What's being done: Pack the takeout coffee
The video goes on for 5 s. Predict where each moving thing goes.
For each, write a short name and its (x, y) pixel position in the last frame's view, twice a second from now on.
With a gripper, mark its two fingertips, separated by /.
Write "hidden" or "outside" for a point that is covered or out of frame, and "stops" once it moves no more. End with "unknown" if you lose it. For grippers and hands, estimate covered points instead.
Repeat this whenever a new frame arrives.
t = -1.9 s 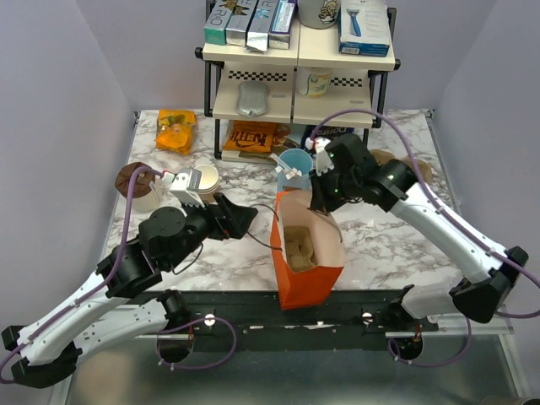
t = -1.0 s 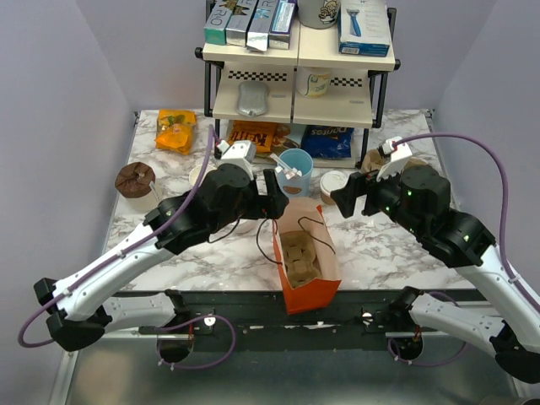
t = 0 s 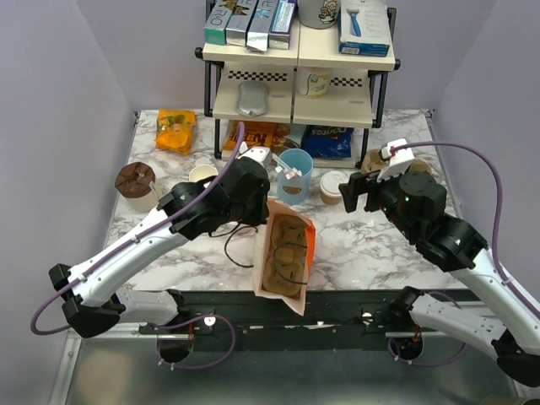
orange paper bag: (285, 255) (273, 256) (297, 247) (336, 236) (351, 232) (350, 232) (350, 232) (344, 233) (311, 240) (273, 237) (271, 235)
brown pulp cup carrier: (285, 255) (275, 252) (299, 246) (335, 241) (350, 238) (348, 239) (348, 239) (341, 240) (310, 248) (274, 242) (272, 241)
robot's left gripper: (268, 213)/(268, 213) (263, 212)/(263, 212) (290, 198)/(290, 198) (350, 194)/(350, 194) (357, 187)/(379, 197) (339, 169)/(367, 182) (313, 177)/(341, 191) (319, 213)/(333, 221) (286, 223)/(286, 223) (245, 230)/(245, 230) (228, 217)/(255, 227)
robot's right gripper: (341, 184)/(373, 174) (341, 186)/(372, 169) (348, 168)/(382, 160) (397, 167)/(433, 172) (394, 172)/(430, 177) (390, 173)/(426, 177) (389, 177)/(422, 184) (387, 180)/(420, 187) (372, 174)/(405, 180) (347, 164)/(377, 169) (341, 171)/(367, 169)

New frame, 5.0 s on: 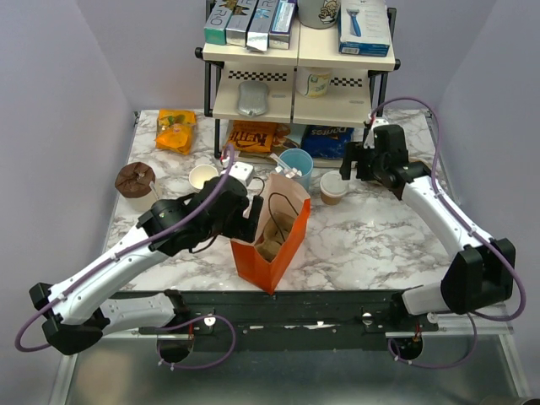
orange paper bag: (271, 235) (271, 235) (271, 235) (271, 235) (271, 235) (271, 235) (271, 235) (271, 235) (275, 231) (295, 231) (291, 247)
brown pulp cup carrier: (273, 240) (273, 240) (273, 240) (273, 240) (273, 240) (273, 240) (273, 240) (273, 240) (274, 239) (291, 239) (288, 254)
brown coffee cup with white lid: (333, 187) (333, 187) (333, 187) (333, 187) (333, 186) (332, 186) (336, 186) (346, 184) (353, 188) (355, 187) (357, 185)
robot's left gripper: (226, 216)/(255, 226) (221, 205)/(251, 212) (222, 207)/(252, 213) (221, 206)/(251, 213) (221, 207)/(251, 213) (221, 207)/(251, 213) (222, 207)/(252, 213) (228, 210)/(256, 216) (256, 213)/(256, 213) (273, 218)/(273, 218) (277, 224)/(309, 224)
robot's right gripper: (340, 171)/(367, 169) (337, 176)/(353, 172) (336, 175)/(348, 172) (339, 176)/(346, 174) (340, 178)/(345, 176) (341, 178)/(344, 177) (342, 177)/(345, 177) (360, 177)/(363, 177) (368, 184)/(371, 185) (370, 182)/(374, 183) (373, 181)/(376, 182)

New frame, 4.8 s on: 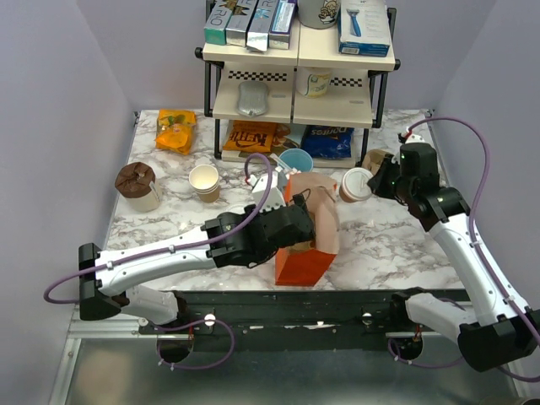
orange paper bag: (306, 231) (273, 265) (259, 276) (294, 230) (293, 226) (290, 226) (288, 225) stops
brown pulp cup carrier: (301, 240) (273, 272) (261, 279) (297, 231) (292, 233) stops
brown coffee cup with white lid: (356, 186) (358, 184) (359, 183) (358, 185) (357, 186) (356, 186) (355, 187) (355, 188) (352, 189) (347, 188) (344, 181)
robot's left gripper: (279, 228)/(310, 222) (266, 220)/(298, 230) (277, 213)/(286, 215) (287, 170)/(290, 169) (290, 176)/(292, 176) (266, 182)/(295, 182) (261, 181)/(291, 187) (252, 179)/(282, 188) (256, 178)/(287, 186) (241, 192)/(270, 202) (244, 186)/(275, 194)
robot's right gripper: (371, 182)/(375, 183) (373, 181)/(377, 182) (375, 180)/(378, 181) (374, 182)/(377, 182) (372, 183)/(375, 183) (371, 183)/(375, 183) (370, 184)/(373, 184) (370, 184)/(373, 185) (367, 187)/(371, 187) (363, 185)/(366, 185) (362, 173)/(365, 172)

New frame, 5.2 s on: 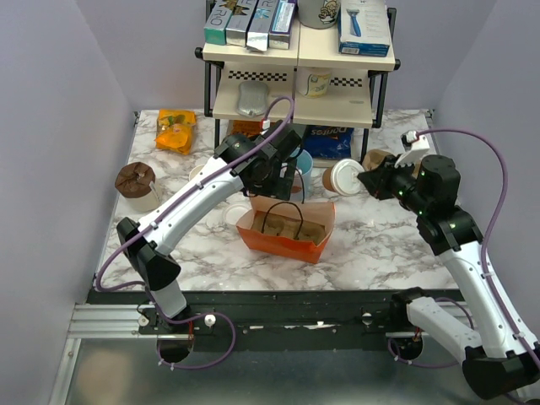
orange paper bag: (286, 229) (286, 226) (288, 231) (296, 233) (307, 230) (310, 217) (304, 219) (306, 215) (308, 211) stops
brown pulp cup carrier: (289, 231) (289, 231) (291, 237) (299, 239) (310, 235) (313, 222) (307, 224) hidden hidden hidden hidden
brown coffee cup with white lid: (343, 178) (342, 180) (342, 181) (341, 182) (340, 183) (343, 184) (354, 188) (356, 192) (358, 197) (359, 194) (361, 192)
robot's left gripper: (248, 190)/(279, 196) (251, 191)/(282, 192) (259, 195)/(289, 193) (265, 205)/(292, 199) (280, 200)/(304, 191) (277, 190)/(303, 182) (275, 198)/(301, 189) (286, 196)/(311, 184) (272, 200)/(300, 195) (271, 185)/(301, 191) (264, 165)/(291, 184)
robot's right gripper: (361, 174)/(364, 174) (359, 177)/(362, 176) (359, 178)/(361, 177) (358, 178)/(361, 178) (357, 179)/(360, 179) (364, 175)/(367, 175) (369, 186)/(372, 187) (369, 194)/(372, 195) (371, 193)/(374, 194) (373, 191)/(376, 192) (375, 188)/(379, 189)

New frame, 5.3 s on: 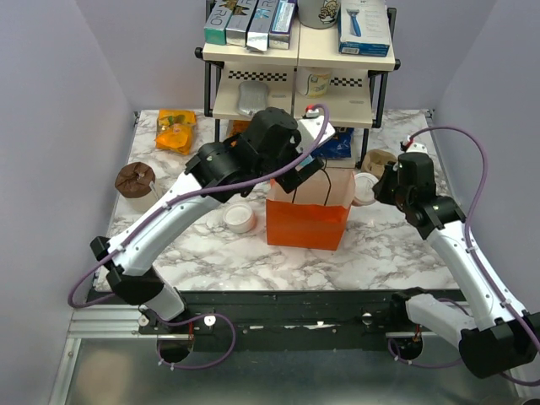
orange paper bag: (308, 211) (307, 210) (306, 210) (306, 210) (307, 210) (306, 200) (303, 198) (297, 208) (288, 219) (297, 209) (302, 216)
brown pulp cup carrier: hidden hidden hidden hidden (307, 219) (308, 210) (305, 207) (296, 217) (283, 223) (292, 215) (296, 223)
brown coffee cup with white lid: (363, 190) (364, 192) (365, 194) (366, 195) (367, 195) (374, 194) (387, 192) (405, 187) (395, 187) (391, 185) (393, 181)
robot's left gripper: (278, 143)/(300, 171) (309, 130)/(311, 167) (315, 123)/(312, 158) (325, 149)/(318, 174) (321, 162)/(321, 162) (318, 140)/(318, 140) (299, 152)/(299, 152) (292, 166)/(292, 166) (290, 179)/(290, 179) (290, 167)/(290, 167) (298, 183)/(298, 183)
robot's right gripper: (377, 187)/(380, 188) (379, 191)/(382, 192) (380, 192)/(383, 192) (382, 193)/(385, 194) (382, 193)/(385, 194) (381, 194)/(384, 194) (417, 191)/(420, 192) (421, 190)/(425, 192) (413, 189)/(416, 190) (406, 188)/(410, 189) (414, 184)/(417, 185)

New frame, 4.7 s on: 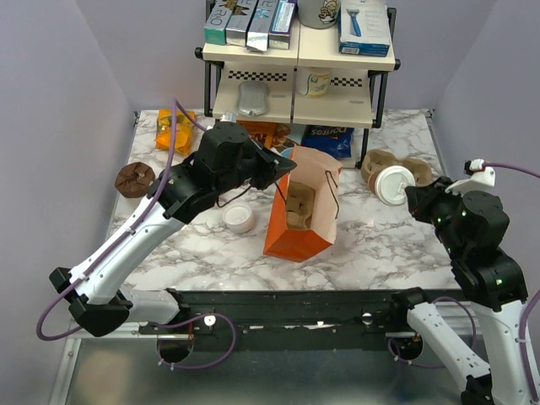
orange paper bag: (302, 204) (300, 221) (289, 223) (289, 223) (289, 223) (289, 223) (295, 222) (299, 216) (303, 207) (309, 205) (314, 205)
brown pulp cup carrier: (297, 211) (294, 228) (287, 230) (287, 230) (287, 230) (287, 230) (292, 229) hidden hidden hidden hidden
brown coffee cup with white lid: (391, 184) (393, 181) (385, 179) (365, 173) (336, 179) (345, 180) (354, 176) (358, 174) (359, 172) (363, 174) (348, 176)
robot's left gripper: (294, 164)/(294, 164) (298, 180)/(298, 180) (268, 181)/(294, 163) (226, 149)/(257, 141) (266, 138)/(287, 158) (275, 152)/(287, 173) (290, 171)/(290, 171) (282, 164)/(282, 164) (268, 181)/(268, 181) (275, 182)/(275, 182) (282, 182)/(282, 182)
robot's right gripper: (410, 186)/(413, 188) (412, 184)/(415, 185) (403, 182)/(407, 182) (390, 164)/(394, 164) (361, 171)/(363, 169) (372, 173)/(374, 171) (373, 172)/(376, 171) (391, 168)/(394, 166) (382, 173)/(385, 172) (387, 172)/(390, 172) (367, 171)/(369, 172)

